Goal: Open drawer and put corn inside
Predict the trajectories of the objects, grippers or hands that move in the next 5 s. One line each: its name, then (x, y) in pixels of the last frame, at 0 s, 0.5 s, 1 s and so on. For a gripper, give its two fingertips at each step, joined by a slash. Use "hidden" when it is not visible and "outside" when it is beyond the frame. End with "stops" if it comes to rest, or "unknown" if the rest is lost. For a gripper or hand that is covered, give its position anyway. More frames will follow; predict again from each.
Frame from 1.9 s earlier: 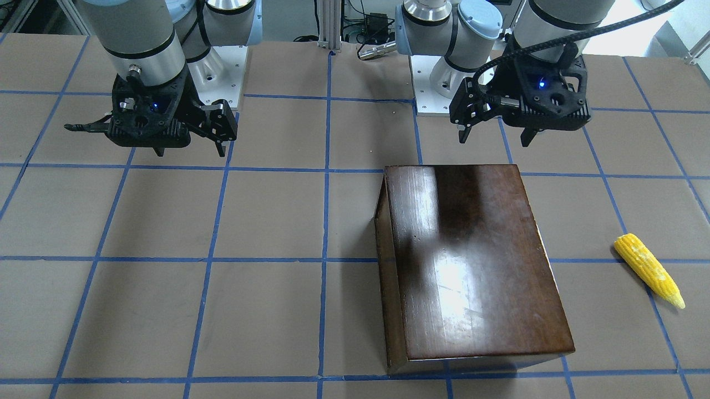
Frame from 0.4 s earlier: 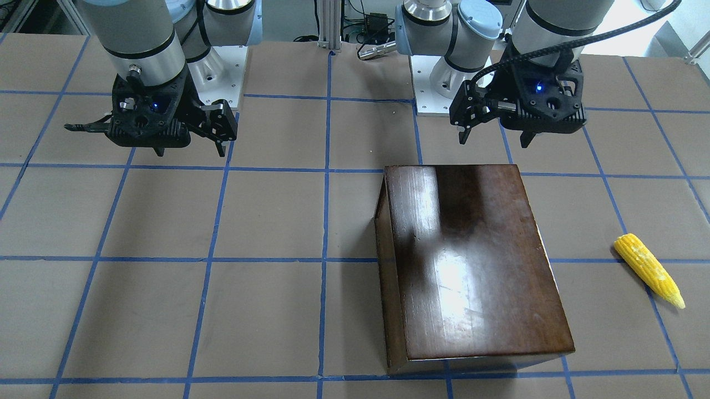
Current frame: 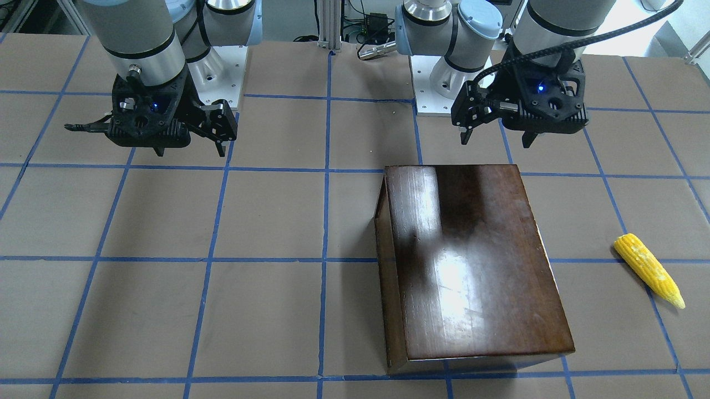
robot's left gripper: (521, 145)/(465, 142) (529, 146)/(473, 143) (567, 156)/(511, 153) (620, 193)/(566, 188) (632, 241)/(583, 232) (612, 264)/(570, 254) (600, 269)/(561, 260) (592, 264)/(554, 260) (577, 259)/(542, 254) (572, 260)/(538, 255) (569, 262)/(535, 257)

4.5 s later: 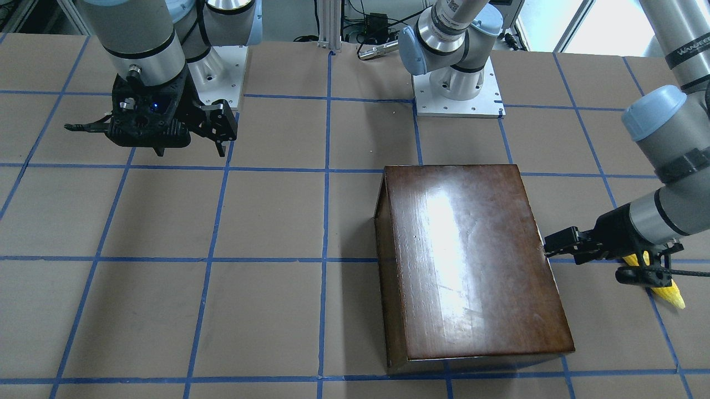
wooden drawer: hidden hidden (519, 260) (528, 260) (544, 260) (558, 260) (563, 260) stops
robot's left gripper: (572, 260)/(538, 255) (569, 262)/(535, 257) (569, 264)/(535, 258) (580, 263)/(547, 258) (596, 263)/(563, 259) (610, 260)/(578, 258) (617, 258)/(586, 257) (621, 258)/(590, 256) (644, 253)/(610, 253) (675, 254)/(638, 257) (673, 260)/(640, 265)

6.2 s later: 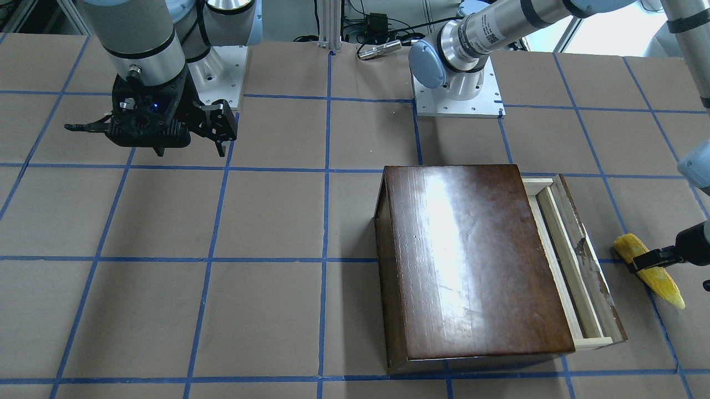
yellow corn cob: (649, 269) (656, 270) (663, 270) (670, 270) (649, 263) (628, 255) (606, 250) (581, 254) (574, 252) (568, 253) (563, 257)
robot's left gripper: (658, 264)/(629, 269) (651, 270)/(636, 272) (651, 271)/(642, 272) (671, 265)/(661, 266) (683, 253)/(672, 253) (654, 244)/(641, 242) (605, 245)/(591, 242) (582, 250)/(569, 247) (574, 248)/(561, 245) (570, 246)/(558, 243) (582, 247)/(550, 240)

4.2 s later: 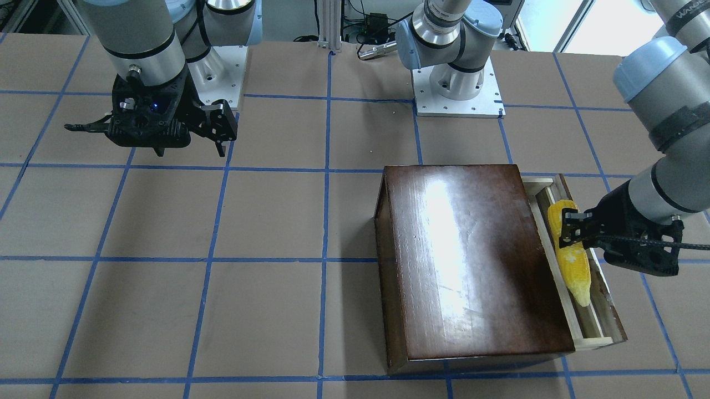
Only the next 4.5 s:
yellow corn cob: (570, 252) (565, 255) (561, 258) (556, 262) stops
robot's left gripper: (572, 247)/(560, 244) (571, 246)/(557, 243) (590, 246)/(548, 237) (601, 238)/(554, 229) (606, 202)/(553, 195) (542, 161)/(484, 156) (503, 161)/(448, 155) (502, 164)/(447, 159) (504, 158)/(448, 153) (505, 152)/(449, 147)

